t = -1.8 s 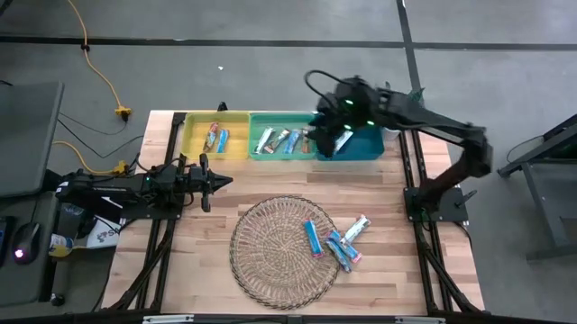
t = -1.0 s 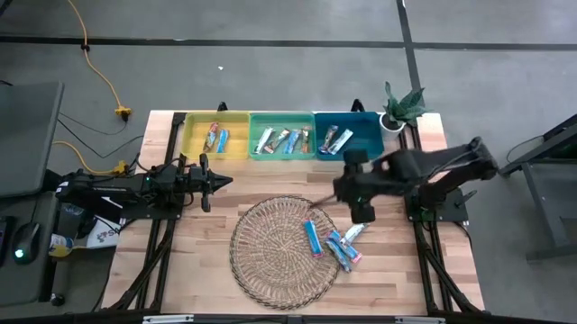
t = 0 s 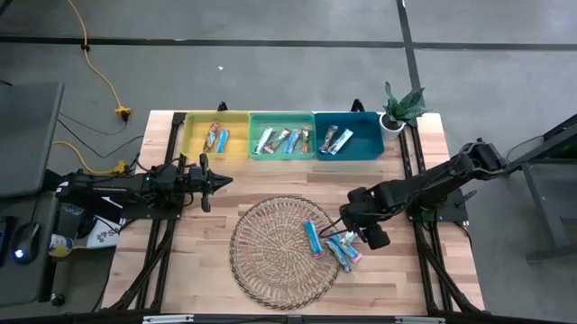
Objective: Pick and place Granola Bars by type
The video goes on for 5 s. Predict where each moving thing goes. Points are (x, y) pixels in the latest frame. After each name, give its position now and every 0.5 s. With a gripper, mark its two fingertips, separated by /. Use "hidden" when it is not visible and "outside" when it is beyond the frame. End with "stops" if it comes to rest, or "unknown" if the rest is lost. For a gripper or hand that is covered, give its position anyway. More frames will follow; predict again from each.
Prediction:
white granola bar: (357, 229) (357, 229) (357, 229) hidden hidden hidden (310, 206) (282, 187) (274, 153) (278, 106) (288, 125)
robot's right gripper: (363, 232)/(358, 221) (359, 233)/(354, 222) (356, 237)/(351, 226) (356, 238)/(351, 228) (354, 234)/(352, 227) (342, 228)/(342, 225) (313, 212)/(313, 210) (280, 191)/(278, 189) (271, 157)/(270, 155) (273, 107)/(274, 106) (282, 127)/(284, 127)

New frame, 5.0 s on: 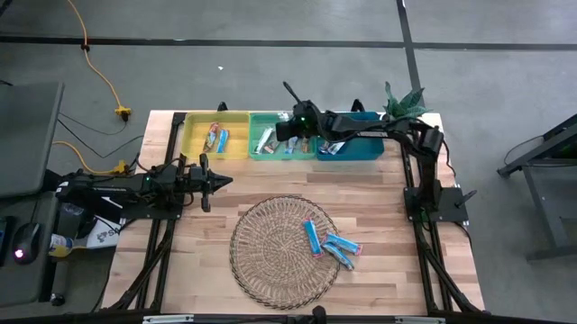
white granola bar: (288, 125) (298, 131) (299, 132) stops
robot's right gripper: (282, 127)/(284, 127) (296, 124)/(298, 124) (294, 127)/(297, 127) (289, 129)/(296, 128) (265, 132)/(267, 130) (280, 162)/(275, 160) (304, 188)/(300, 183) (326, 197)/(328, 190) (340, 212)/(344, 204) (343, 247)/(346, 239) (339, 266)/(345, 256)

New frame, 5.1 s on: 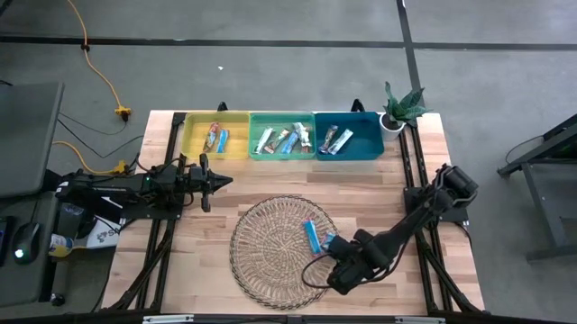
blue and silver granola bar: (338, 256) hidden hidden hidden hidden hidden (324, 211) (324, 173) (325, 136) hidden (341, 135)
robot's right gripper: (339, 266)/(345, 256) (333, 266)/(340, 256) (330, 260)/(337, 251) (333, 256)/(340, 248) (336, 253)/(339, 250) (334, 248)/(335, 247) (311, 218)/(311, 217) (300, 195)/(301, 194) (314, 136)/(315, 135) (350, 117)/(352, 116) (340, 133)/(341, 133)

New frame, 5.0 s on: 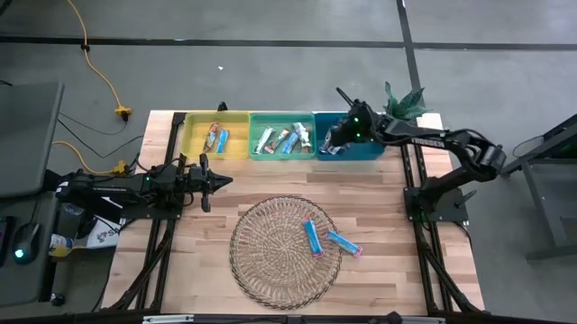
robot's right gripper: (340, 133)/(341, 133) (340, 135)/(343, 134) (324, 121)/(328, 118) (327, 149)/(327, 138) (337, 173)/(340, 159) (342, 215)/(348, 204) (344, 244)/(349, 233) (346, 253)/(351, 240) (344, 250)/(349, 237) stops

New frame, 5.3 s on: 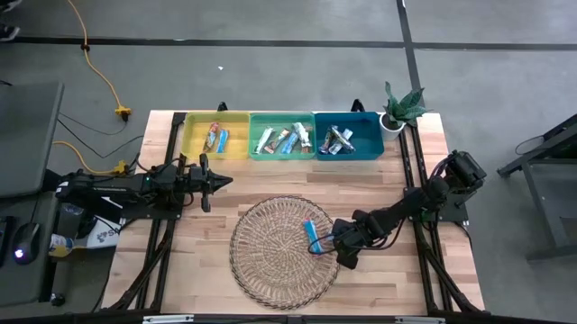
blue granola bar with pink ends: hidden hidden (294, 217) (288, 197) (278, 161) (278, 94) (239, 80) (225, 100) (231, 105) (236, 115) (239, 125)
robot's right gripper: (344, 247)/(347, 240) (342, 245)/(344, 240) (302, 235)/(303, 231) (286, 207)/(285, 203) (275, 168)/(275, 162) (282, 98)/(283, 91) (236, 81)/(237, 76) (224, 109)/(226, 106) (231, 108)/(234, 107) (229, 125)/(232, 126) (237, 128)/(241, 129)

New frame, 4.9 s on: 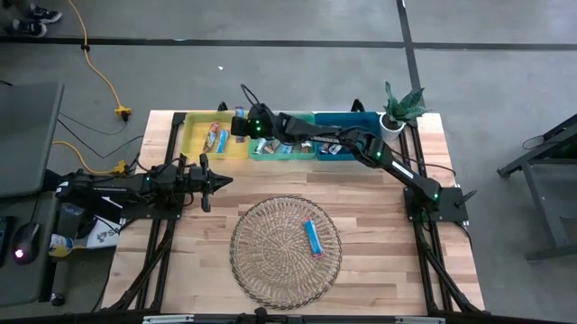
blue granola bar with pink ends: (240, 124) (238, 129) (238, 136) stops
robot's right gripper: (237, 127)/(240, 128) (236, 132)/(240, 132) (231, 130)/(238, 130) (218, 137)/(218, 132) (244, 164)/(241, 152) (298, 205)/(297, 192) (309, 231)/(314, 220) (304, 239)/(313, 230) (316, 246)/(330, 236) (305, 242)/(320, 234) (307, 241)/(321, 233)

